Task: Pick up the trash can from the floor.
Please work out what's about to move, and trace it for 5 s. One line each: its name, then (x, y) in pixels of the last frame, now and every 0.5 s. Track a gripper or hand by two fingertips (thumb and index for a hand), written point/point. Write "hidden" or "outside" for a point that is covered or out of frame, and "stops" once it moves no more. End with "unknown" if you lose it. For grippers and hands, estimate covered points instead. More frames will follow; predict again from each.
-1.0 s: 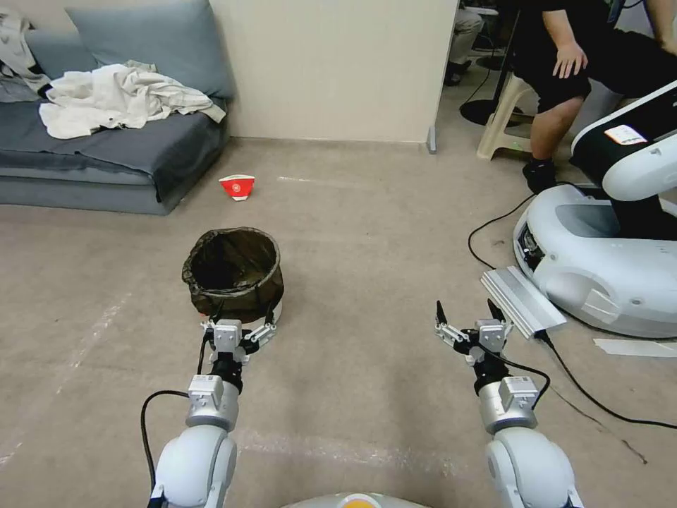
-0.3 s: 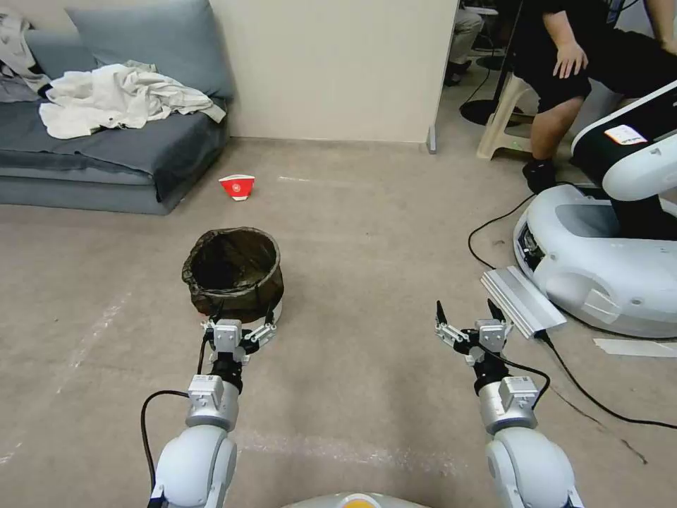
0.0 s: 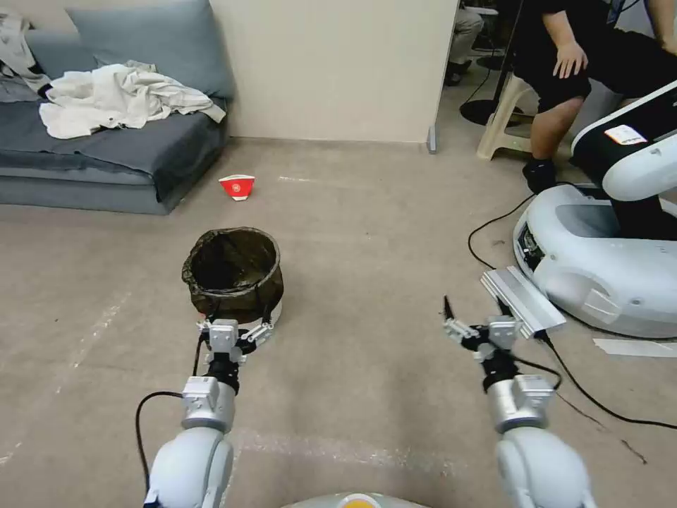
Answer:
trash can with black liner: (235, 280) (235, 280) (235, 280) (256, 276) (286, 270) (286, 276) (284, 294) (281, 311) (279, 323) stops
human hand on the left: (585, 68)/(575, 75) (585, 68)/(575, 75) (586, 68)/(576, 75) (623, 77)/(615, 83) (674, 88)/(667, 95) (676, 91)/(675, 97) outside outside outside outside outside
robot's left gripper: (221, 299)/(270, 301) (148, 274)/(218, 274) (139, 284)/(212, 284) (141, 287)/(213, 287) (142, 284)/(214, 284) (139, 280)/(211, 280) (138, 279)/(210, 279) (136, 272)/(207, 269) (149, 270)/(211, 268) (181, 295)/(229, 290) (203, 307)/(248, 302)
robot's right gripper: (499, 292)/(447, 293) (554, 270)/(491, 263) (544, 275)/(483, 270) (548, 274)/(486, 268) (547, 273)/(485, 267) (544, 272)/(483, 266) (542, 272)/(481, 266) (533, 273)/(472, 270) (531, 275)/(470, 273) (529, 283)/(470, 279) (533, 288)/(474, 284)

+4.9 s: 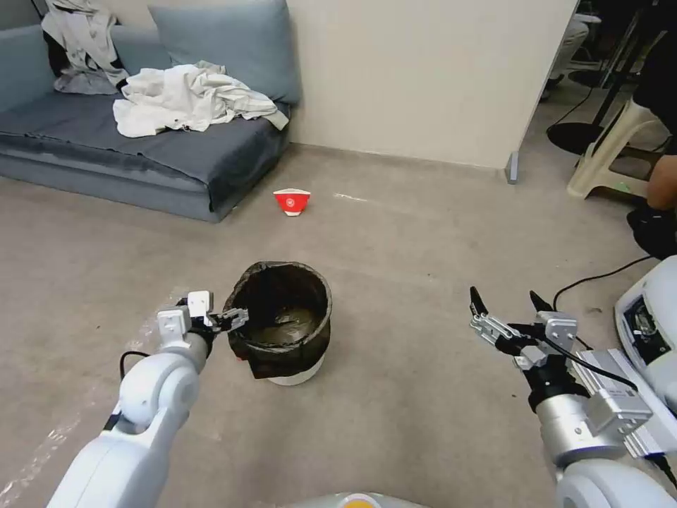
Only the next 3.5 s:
trash can with black liner: (279, 323) (279, 323) (279, 323) (281, 322) (288, 308) (284, 310) (281, 312) (278, 313)
robot's left gripper: (202, 306)/(247, 302) (220, 308)/(262, 304) (226, 315)/(260, 312) (237, 314)/(246, 313) (245, 298)/(247, 298) (244, 286)/(245, 286) (228, 290)/(229, 290) (227, 298)/(228, 298)

